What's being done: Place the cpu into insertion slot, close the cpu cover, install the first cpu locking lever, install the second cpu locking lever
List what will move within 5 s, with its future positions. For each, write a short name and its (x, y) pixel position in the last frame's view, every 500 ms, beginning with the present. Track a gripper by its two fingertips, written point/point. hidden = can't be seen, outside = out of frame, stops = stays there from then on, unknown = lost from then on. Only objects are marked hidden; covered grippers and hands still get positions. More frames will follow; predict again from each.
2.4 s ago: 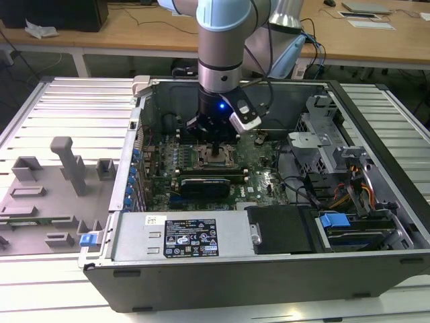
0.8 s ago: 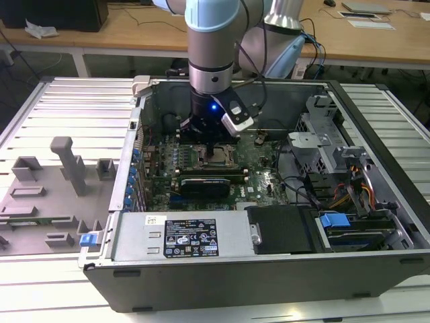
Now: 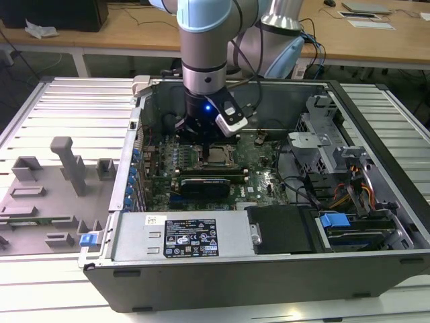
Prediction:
gripper: (206, 154)/(205, 154) (204, 155)/(203, 155) (203, 156)/(203, 156) (204, 156)/(204, 156) (206, 156)/(205, 156) (206, 155)/(206, 155) (207, 154)/(206, 154) (212, 154)/(212, 154) (215, 153)/(215, 153) (215, 148)/(215, 148) (216, 146)/(215, 146)

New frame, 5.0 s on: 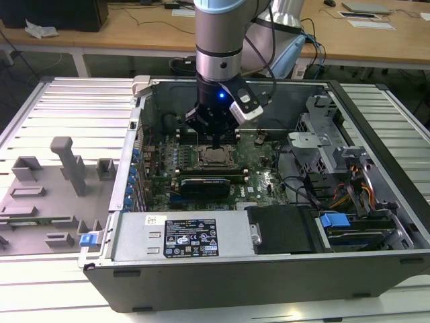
gripper: (216, 146)/(215, 146) (216, 146)/(215, 146) (216, 146)/(215, 146) (215, 146)/(214, 146) (214, 142)/(214, 142) (215, 138)/(214, 138) (214, 138)/(214, 138) (211, 137)/(211, 137) (206, 137)/(206, 137) (203, 136)/(203, 136) (200, 136)/(200, 136)

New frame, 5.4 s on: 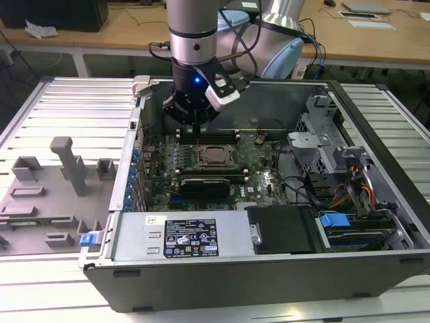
thin metal CPU locking lever: (197, 133) (197, 133) (197, 133) (197, 133) (197, 133) (197, 133) (197, 133) (200, 135) (203, 136) (207, 138) (211, 139)
gripper: (197, 136)/(197, 136) (195, 136)/(195, 136) (194, 136)/(194, 136) (193, 133)/(193, 133) (192, 130)/(192, 130) (192, 126)/(191, 126) (191, 125)/(191, 125) (193, 127)/(193, 127) (197, 129)/(197, 129) (202, 130)/(202, 130) (203, 130)/(202, 130)

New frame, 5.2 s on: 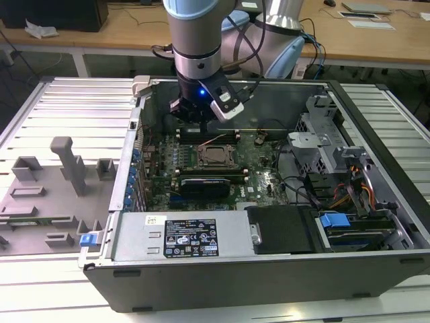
gripper: (204, 130)/(204, 130) (208, 130)/(208, 130) (210, 132)/(210, 132) (211, 135)/(211, 135) (215, 137)/(215, 138) (217, 138)/(217, 138) stops

